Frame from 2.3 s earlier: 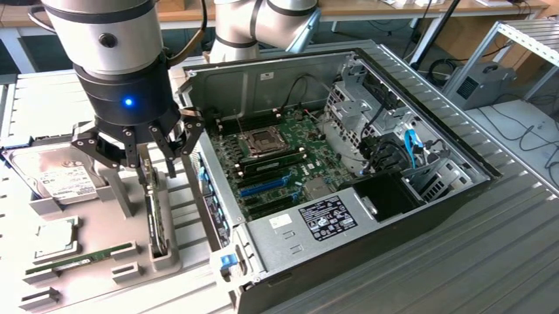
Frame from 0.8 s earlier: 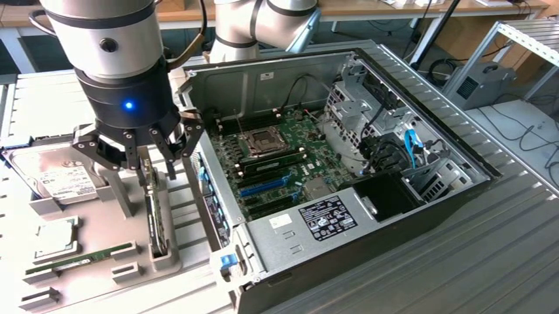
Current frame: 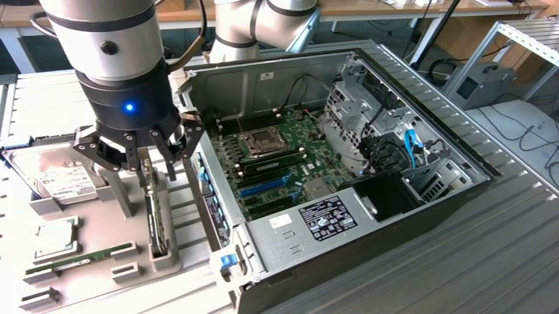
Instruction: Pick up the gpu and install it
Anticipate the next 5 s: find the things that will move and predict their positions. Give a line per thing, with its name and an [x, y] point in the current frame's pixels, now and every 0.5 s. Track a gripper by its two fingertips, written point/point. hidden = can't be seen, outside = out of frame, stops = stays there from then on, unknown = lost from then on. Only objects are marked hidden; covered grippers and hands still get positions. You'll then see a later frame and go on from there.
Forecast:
gripper: [173, 176]/[148, 181] [173, 176]/[148, 182] [173, 177]/[148, 183] [173, 178]/[148, 183] [173, 179]/[148, 185] [173, 180]/[148, 186] [173, 186]/[149, 192] [174, 193]/[150, 199] [174, 194]/[151, 200] [173, 195]/[150, 201] [170, 197]/[147, 202]

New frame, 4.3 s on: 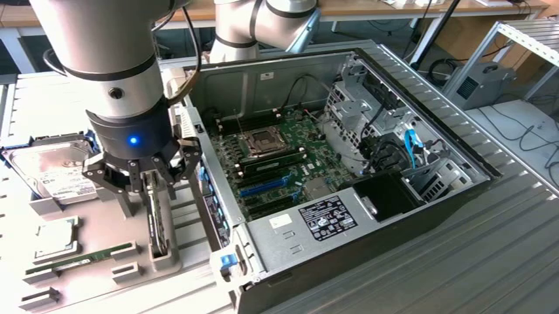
gripper: [174, 195]/[150, 200] [171, 196]/[148, 202] [168, 197]/[146, 203] [167, 198]/[144, 204] [166, 200]/[143, 205] [165, 201]/[143, 206] [165, 202]/[143, 207] [165, 203]/[143, 208] [165, 204]/[144, 209] [165, 204]/[144, 209] [160, 206]/[149, 208]

